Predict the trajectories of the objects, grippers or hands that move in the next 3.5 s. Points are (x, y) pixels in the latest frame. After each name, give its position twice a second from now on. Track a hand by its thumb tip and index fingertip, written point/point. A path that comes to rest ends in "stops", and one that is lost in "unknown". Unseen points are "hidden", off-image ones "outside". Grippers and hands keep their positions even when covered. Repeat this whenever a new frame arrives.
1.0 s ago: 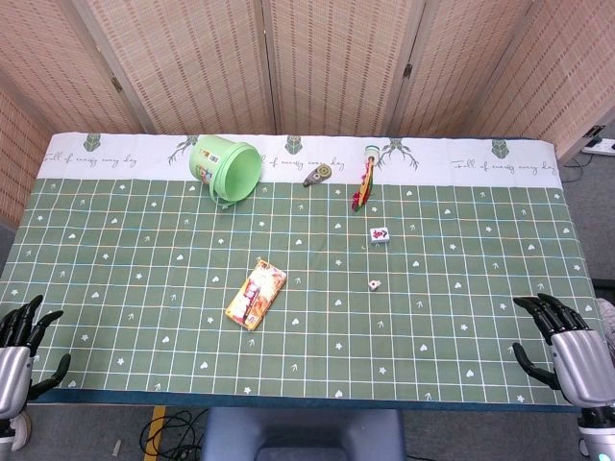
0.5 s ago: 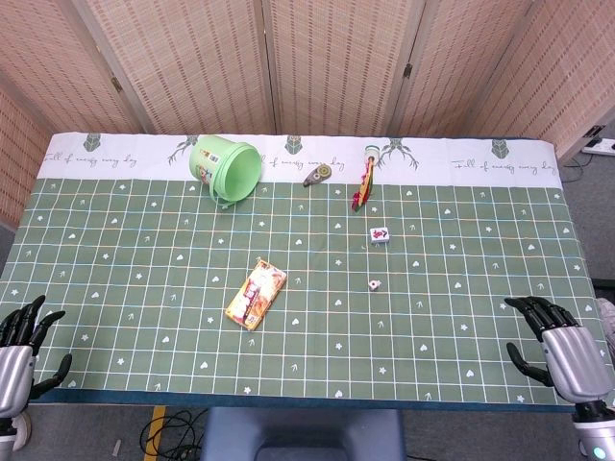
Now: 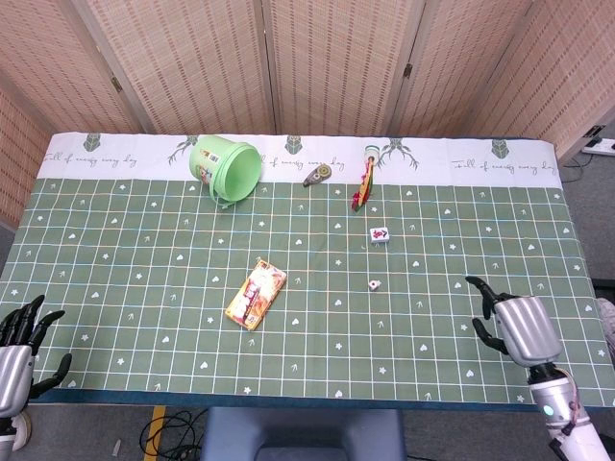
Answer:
small white die: (374, 284) (374, 284) (374, 284) (374, 284) (373, 284) (373, 281) (359, 263) (324, 241)
left robot hand: (69, 354)/(63, 312) (63, 357)/(58, 315) (58, 359)/(52, 317) (55, 359)/(49, 317) stops
right robot hand: (475, 320)/(467, 279) (407, 294)/(399, 271) (387, 290)/(380, 270) (377, 291)/(370, 273) (373, 290)/(371, 279) (373, 287)/(371, 276) (369, 272)/(367, 252) (372, 260)/(364, 213)

